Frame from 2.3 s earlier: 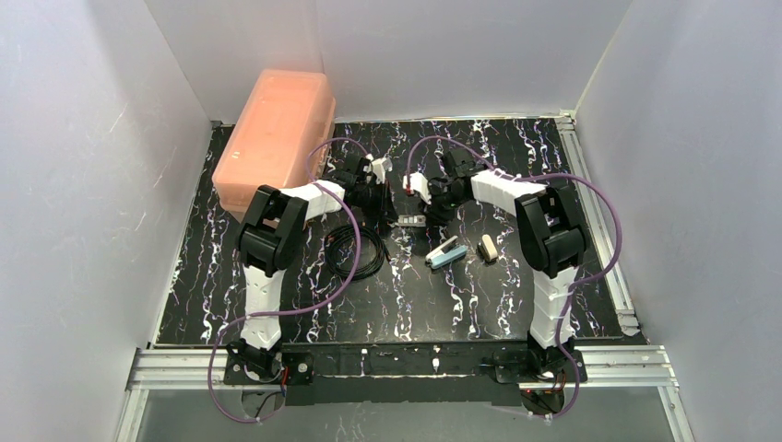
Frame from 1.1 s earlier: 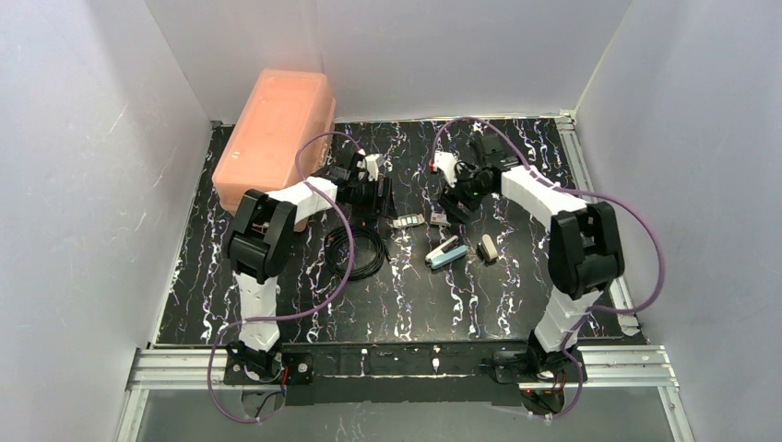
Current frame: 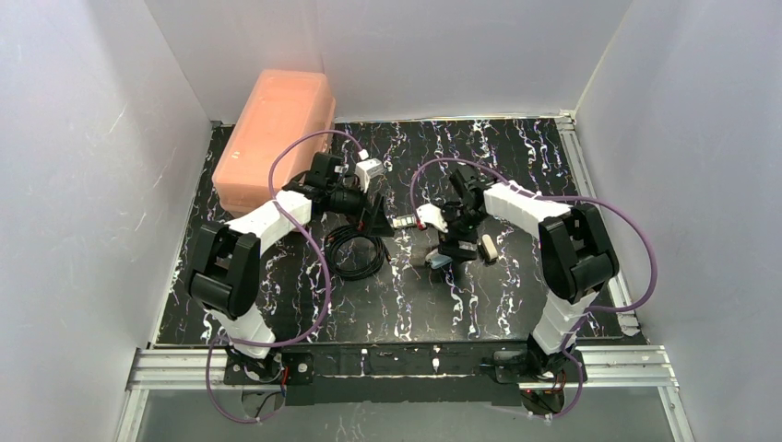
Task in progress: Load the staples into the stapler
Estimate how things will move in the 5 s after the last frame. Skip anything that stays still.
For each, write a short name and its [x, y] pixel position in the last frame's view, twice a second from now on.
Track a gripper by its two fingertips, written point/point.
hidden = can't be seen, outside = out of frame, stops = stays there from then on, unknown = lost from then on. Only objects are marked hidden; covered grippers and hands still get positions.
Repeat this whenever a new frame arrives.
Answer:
light blue stapler: [445, 255] [440, 258] [418, 255] [413, 258] [416, 254] [422, 244] [429, 231] [429, 226] [427, 232] [426, 239] [426, 241]
robot's left gripper: [379, 219]/[394, 233] [372, 225]/[385, 244] [384, 227]/[385, 258] [406, 246]/[397, 276] [411, 255]/[409, 262] [406, 240]/[406, 249] [417, 230]/[418, 237] [422, 225]/[423, 230] [426, 218]/[428, 230] [436, 222]/[438, 235] [435, 225]/[436, 234]
robot's right gripper: [456, 262]/[452, 234] [448, 264]/[448, 253] [421, 265]/[423, 258] [417, 268]/[418, 264] [418, 267]/[418, 263] [435, 244]/[433, 232] [436, 241]/[437, 217] [434, 236]/[434, 227] [435, 241]/[435, 232] stops

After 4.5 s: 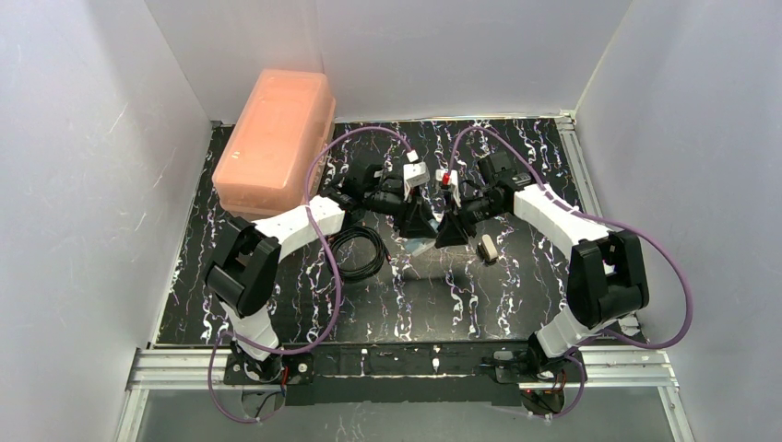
light blue stapler: [426, 239] [426, 241] [425, 240] [418, 231] [411, 223] [408, 221] [408, 223] [413, 242] [424, 261] [427, 267] [428, 267]
robot's left gripper: [436, 222]/[438, 235] [435, 225]/[436, 234] [432, 227]/[432, 234] [412, 209]/[413, 215] [395, 198]/[396, 204] [385, 197]/[386, 202] [383, 197]/[384, 203] [391, 230]/[392, 237] [404, 249]/[405, 257] [409, 255]/[409, 263] [409, 254]/[410, 262]
robot's right gripper: [435, 244]/[435, 236] [435, 244]/[435, 236] [435, 245]/[436, 236] [435, 244]/[436, 234] [431, 235]/[433, 226] [431, 230]/[433, 221] [431, 232]/[434, 223] [441, 255]/[442, 245] [452, 272]/[452, 262] stops

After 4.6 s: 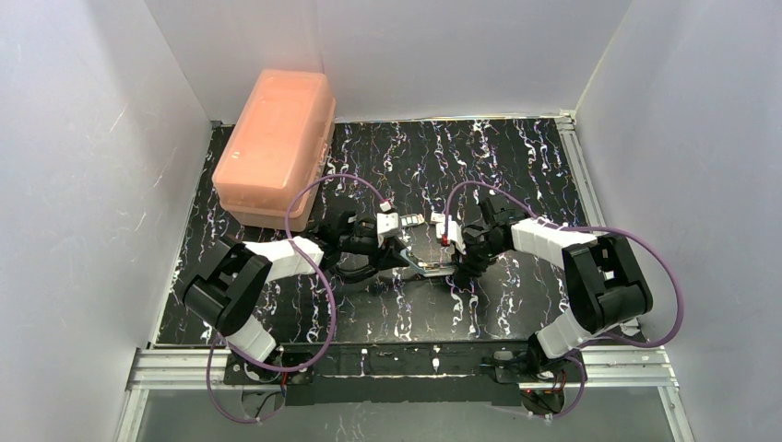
robot's left gripper: [409, 255]/[410, 263] [409, 254]/[410, 262] [409, 254]/[410, 262] [411, 252]/[412, 260] [413, 254]/[413, 262] [411, 256]/[412, 265] [410, 257]/[410, 266] [411, 255]/[411, 270] [408, 250]/[409, 274] [402, 241]/[404, 269] [394, 227]/[399, 256]
robot's right gripper: [455, 275]/[455, 265] [454, 274]/[454, 259] [454, 275]/[453, 255] [453, 279]/[452, 261] [453, 278]/[453, 270] [453, 278]/[454, 270] [453, 279]/[453, 270] [452, 278]/[452, 269] [451, 278]/[451, 267] [452, 278]/[453, 260] [465, 254]/[475, 233]

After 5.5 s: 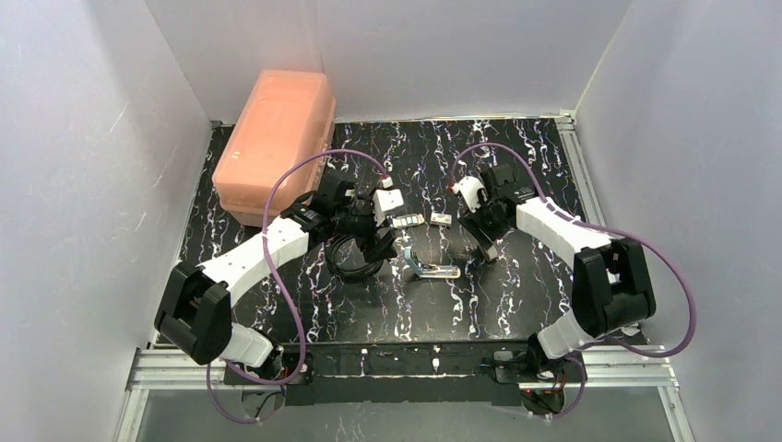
small beige stapler: [487, 249] [487, 248] [475, 232] [443, 220] [429, 230] [429, 233] [427, 229] [425, 226] stops
robot's left gripper: [389, 226]/[397, 254] [389, 226]/[398, 253] [398, 213]/[404, 242] [417, 214]/[419, 243] [426, 230]/[426, 245] [425, 235]/[425, 244] [418, 229]/[418, 238] [414, 228]/[414, 237] [408, 220]/[409, 229] stops
robot's right gripper: [482, 243]/[497, 227] [483, 248]/[489, 242] [470, 232]/[474, 227] [440, 220]/[441, 213] [426, 232]/[426, 224] [434, 232]/[434, 224] [444, 233]/[445, 225] [445, 239]/[446, 231] [448, 248]/[453, 226] [439, 221]/[453, 199] [430, 221]/[442, 208]

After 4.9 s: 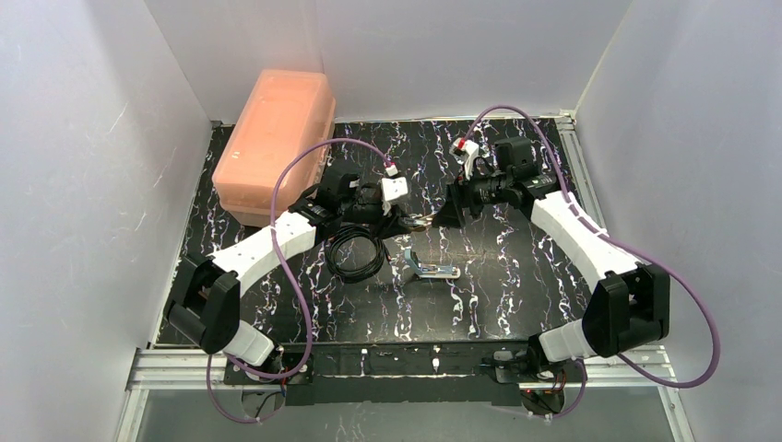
small beige stapler: [420, 222] [423, 222] [430, 222] [457, 218] [483, 224] [489, 230] stops
robot's left gripper: [410, 221]/[412, 229] [410, 221]/[412, 230] [412, 221]/[414, 230] [410, 207]/[417, 233] [400, 206]/[410, 236] [396, 207]/[408, 238] [393, 204]/[406, 234] [389, 203]/[404, 230] [392, 208]/[407, 229] [396, 210]/[408, 232] [400, 211]/[407, 227]
robot's right gripper: [431, 220]/[444, 206] [430, 218]/[435, 214] [436, 216]/[438, 215] [466, 208]/[470, 207] [493, 218]/[499, 217] [498, 226]/[503, 225] [494, 225]/[505, 222] [497, 204]/[512, 199] [459, 194]/[472, 184] [457, 199]/[470, 189] [459, 207]/[472, 198]

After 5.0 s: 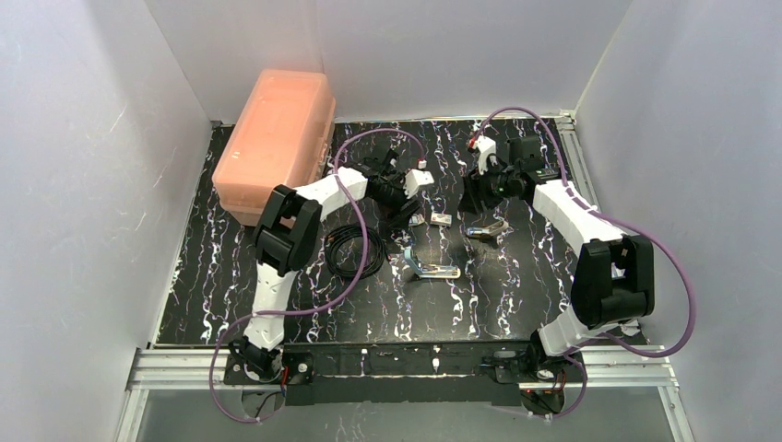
white tray of staples: [408, 221] [408, 222] [405, 216] [395, 232] [384, 264] [386, 263] [431, 242] [468, 246] [476, 254] stops
robot's left gripper: [401, 212]/[407, 227] [404, 221]/[406, 226] [400, 217]/[402, 222] [378, 231]/[380, 238] [372, 262]/[374, 269] [377, 264]/[378, 271] [421, 239]/[422, 246] [465, 245]/[467, 251] [471, 254]/[474, 259] [469, 246]/[475, 263] [456, 225]/[464, 253]
robot's right gripper: [459, 207]/[472, 198] [460, 208]/[474, 198] [464, 210]/[477, 200] [467, 212]/[480, 201] [474, 219]/[488, 207] [486, 230]/[501, 218] [515, 218]/[533, 213] [527, 213]/[546, 211] [527, 213]/[547, 211] [525, 213]/[544, 211] [517, 214]/[532, 210]

